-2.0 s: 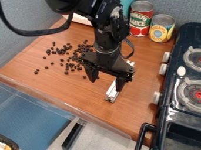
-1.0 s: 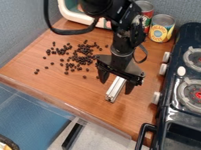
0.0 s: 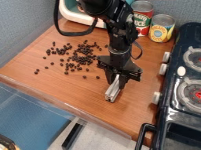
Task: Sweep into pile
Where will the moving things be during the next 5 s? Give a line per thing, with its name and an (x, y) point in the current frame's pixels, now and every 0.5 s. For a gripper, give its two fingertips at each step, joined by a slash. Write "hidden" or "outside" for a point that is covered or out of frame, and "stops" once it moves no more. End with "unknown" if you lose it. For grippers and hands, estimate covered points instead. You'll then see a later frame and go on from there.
silver metal bar: (120, 81) (97, 76) (69, 66) (47, 70) (38, 73) (30, 79) (31, 80) (37, 74) (44, 65) (50, 58) (57, 52)
dark coffee beans: (75, 57) (75, 57) (75, 57) (75, 57) (75, 57) (75, 57) (75, 57) (75, 57) (76, 57) (77, 55) (79, 54)
black robot gripper: (111, 85)/(121, 89) (90, 82)/(101, 84) (64, 76)/(77, 73) (47, 80)/(57, 72) (39, 82)/(49, 73) (32, 87)/(41, 78) (34, 87)/(42, 79) (40, 80)/(47, 72) (47, 71)/(54, 64) (54, 63)/(60, 56) (61, 57)/(66, 51)

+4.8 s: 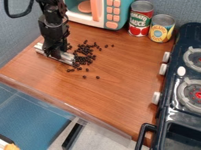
silver metal bar: (54, 54) (60, 50) (65, 44) (68, 37) (69, 46) (69, 66) (65, 80) (65, 82) (71, 73) (76, 66) (82, 59)
dark coffee beans: (79, 54) (81, 53) (82, 52) (82, 52) (82, 52) (82, 52) (82, 52) (82, 52) (83, 52) (84, 51) (85, 49)
black robot gripper: (58, 59)/(64, 53) (65, 54)/(70, 48) (69, 48)/(74, 42) (71, 41)/(77, 34) (72, 51)/(79, 44) (72, 72)/(79, 65) (68, 88)/(76, 80) (69, 89)/(76, 82) (75, 80)/(81, 72) (81, 72)/(86, 65) (87, 64)/(91, 58)

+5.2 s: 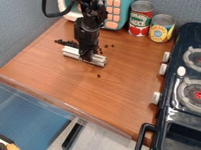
silver metal bar: (84, 56) (87, 52) (87, 46) (84, 36) (90, 51) (96, 72) (97, 79) (99, 74) (96, 63) (87, 52) (76, 46)
black robot gripper: (89, 62)/(93, 55) (92, 57)/(95, 51) (92, 51)/(95, 44) (88, 41)/(92, 34) (94, 57)/(98, 50) (101, 78)/(105, 70) (102, 86)/(106, 78) (104, 80)/(107, 72) (102, 68)/(104, 61) (92, 57)/(94, 51) (81, 50)/(83, 44)

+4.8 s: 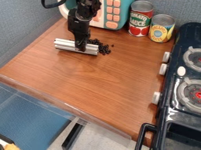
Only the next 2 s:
silver metal bar: (76, 47) (75, 44) (88, 49) (115, 66) (131, 76)
black robot gripper: (82, 51)/(84, 45) (80, 48)/(82, 42) (90, 54)/(94, 48) (112, 71)/(121, 68) (125, 80)/(137, 80)

